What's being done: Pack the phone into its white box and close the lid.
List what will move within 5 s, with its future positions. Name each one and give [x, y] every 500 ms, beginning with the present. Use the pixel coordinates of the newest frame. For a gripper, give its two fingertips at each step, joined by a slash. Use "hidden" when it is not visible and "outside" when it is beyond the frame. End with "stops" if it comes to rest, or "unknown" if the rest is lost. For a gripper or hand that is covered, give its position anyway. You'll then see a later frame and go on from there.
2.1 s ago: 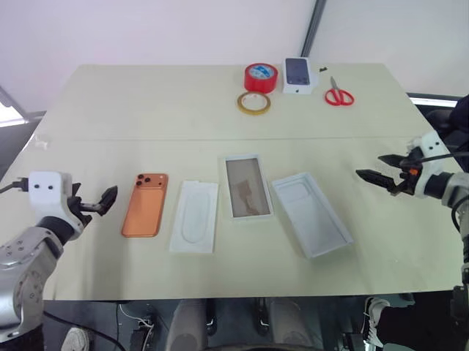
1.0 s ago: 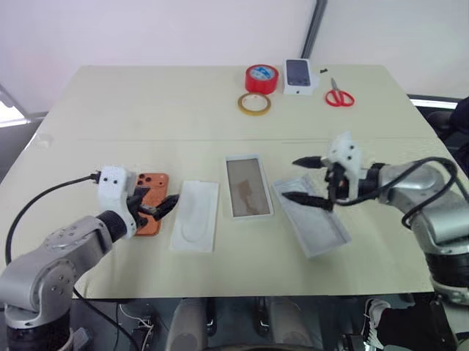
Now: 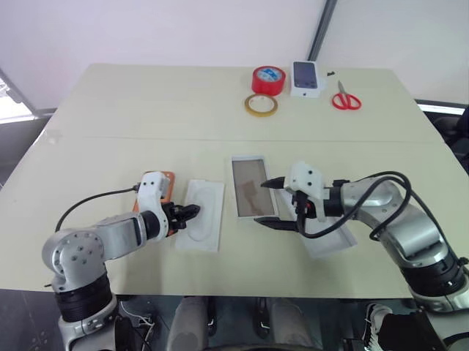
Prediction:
white insert tray: [200, 215] [193, 207] [182, 185] [183, 173] [213, 182] [230, 187] [232, 192] [229, 193] [227, 193] stops
white box base: [253, 188] [253, 188] [243, 190] [233, 192] [233, 192] [233, 192] [232, 192] [229, 193] [227, 193] stops
left gripper: [200, 208]/[192, 212] [183, 200]/[181, 214] [170, 180]/[167, 190] [169, 170]/[165, 177] [200, 177]/[199, 183] [218, 180]/[219, 185] [224, 176]/[217, 180] [207, 182]/[185, 176] [174, 203]/[148, 191] [150, 202]/[122, 198] [126, 200]/[95, 204]
right gripper: [254, 219]/[260, 185] [252, 233]/[256, 197] [240, 230]/[244, 210] [233, 221]/[238, 211] [251, 206]/[254, 183] [262, 197]/[266, 176] [260, 191]/[265, 172] [246, 178]/[247, 172] [221, 179]/[220, 176] [198, 187]/[198, 183] [175, 195]/[176, 190]

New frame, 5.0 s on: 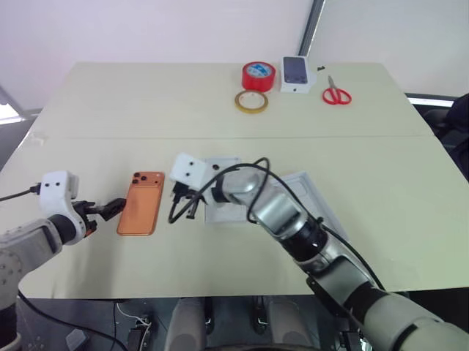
orange phone: [141, 203] [141, 203] [157, 202] [160, 199] [160, 196] [160, 196] [162, 191] [187, 185] [224, 185] [226, 186] [229, 188]
left gripper: [126, 200]/[95, 204] [141, 206]/[119, 211] [163, 205]/[141, 210] [166, 203]/[146, 206] [167, 202]/[150, 203] [167, 194]/[152, 200] [164, 191]/[155, 197] [186, 186]/[181, 193] [223, 185]/[218, 192] [225, 186]/[220, 192] [231, 186]/[223, 192]
right gripper: [175, 195]/[176, 190] [159, 208]/[160, 204] [166, 207]/[166, 203] [169, 206]/[170, 202] [170, 207]/[171, 203] [171, 207]/[172, 203] [178, 200]/[178, 197] [212, 193]/[213, 190] [259, 191]/[260, 188] [269, 190]/[270, 187] [270, 188]/[272, 186]

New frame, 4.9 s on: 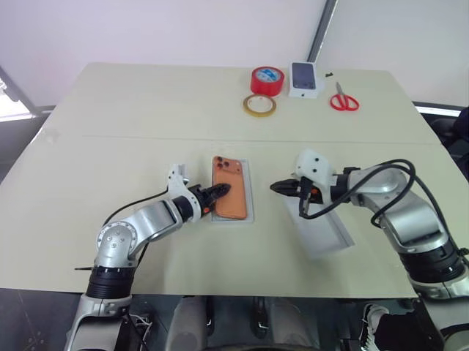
orange phone: [229, 188] [228, 189] [229, 190] [231, 190] [248, 196] [278, 205] [303, 211] [298, 210] stops
white box base: [230, 191] [230, 191] [230, 191] [230, 191] [248, 197] [279, 206] [304, 212] [300, 211] stops
white box lid with orange phone picture: [313, 215] [313, 215] [313, 215] [313, 215] [320, 216] [342, 219] [363, 222] [359, 219] [353, 197] [345, 169] [304, 139]
left gripper: [230, 186]/[225, 192] [235, 186]/[215, 192] [207, 187]/[188, 185] [199, 188]/[197, 191] [228, 193]/[226, 196] [256, 202]/[255, 204] [280, 208]/[278, 211] [256, 198]/[254, 200] [246, 196]/[244, 198] [238, 196]/[236, 198] [218, 190]/[216, 193]
right gripper: [270, 188]/[271, 186] [273, 187]/[274, 185] [273, 186]/[275, 184] [254, 191]/[254, 188] [267, 197]/[267, 194] [296, 205]/[297, 202] [320, 209]/[321, 205] [334, 200]/[338, 193] [326, 191]/[335, 181] [323, 167]/[330, 163] [291, 138]/[295, 141]

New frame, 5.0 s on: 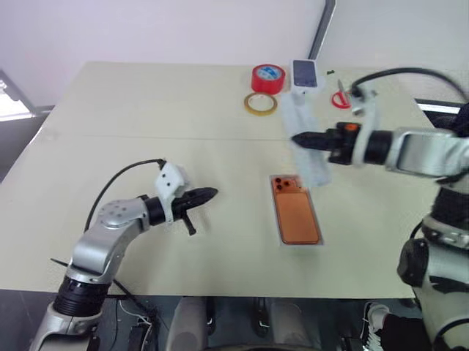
white box lid with orange phone picture: [304, 139] [251, 195] [278, 198] [278, 201] [279, 202] [289, 201] [301, 205] [301, 208] [301, 210] [298, 211] [295, 211]
left gripper: [218, 190]/[216, 193] [218, 192]/[216, 195] [268, 190]/[266, 193] [281, 192]/[279, 195] [240, 184]/[238, 187] [265, 204]/[263, 206] [278, 210]/[276, 213] [278, 206]/[276, 208] [279, 185]/[277, 188] [272, 192]/[270, 195] [225, 162]/[223, 165]
right gripper: [291, 138]/[295, 141] [236, 184]/[240, 186] [290, 160]/[309, 154] [315, 185]/[317, 182] [309, 192]/[310, 190] [311, 195]/[312, 193] [322, 202]/[324, 200] [322, 208]/[323, 206] [322, 218]/[323, 215] [319, 226]/[320, 224] [330, 171]/[332, 169]

